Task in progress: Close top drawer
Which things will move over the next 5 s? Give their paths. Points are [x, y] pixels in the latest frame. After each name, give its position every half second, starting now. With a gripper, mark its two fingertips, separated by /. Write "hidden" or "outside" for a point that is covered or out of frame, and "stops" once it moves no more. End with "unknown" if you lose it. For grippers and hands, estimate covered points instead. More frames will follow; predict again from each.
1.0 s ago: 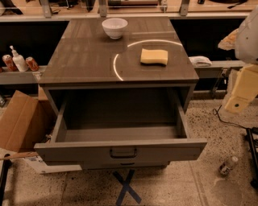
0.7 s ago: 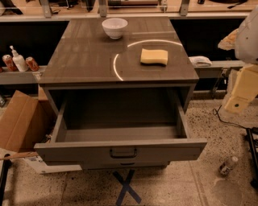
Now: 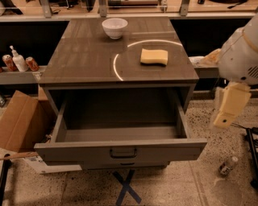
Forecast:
gray top drawer: [121, 126] [121, 126] [121, 126] [121, 126] [121, 126] [121, 126] [121, 120] [121, 120] [121, 120] [121, 115] [121, 111]
robot gripper: [197, 63]/[213, 129] [176, 100]/[191, 153] [164, 139]/[171, 167] [166, 152]/[169, 160] [167, 158]/[170, 162] [167, 160]/[169, 164] [165, 156]/[167, 160] [164, 155]/[166, 158] [164, 150]/[166, 154] [163, 140]/[165, 144] [159, 131]/[161, 135]

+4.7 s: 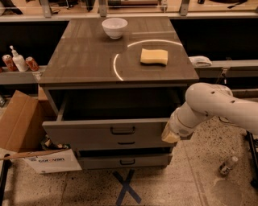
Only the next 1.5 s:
gray top drawer: [121, 114] [121, 110] [120, 107] [120, 106]
robot gripper: [162, 137]/[164, 141] [157, 128]/[159, 132] [156, 122]/[158, 126] [156, 119]/[158, 122]

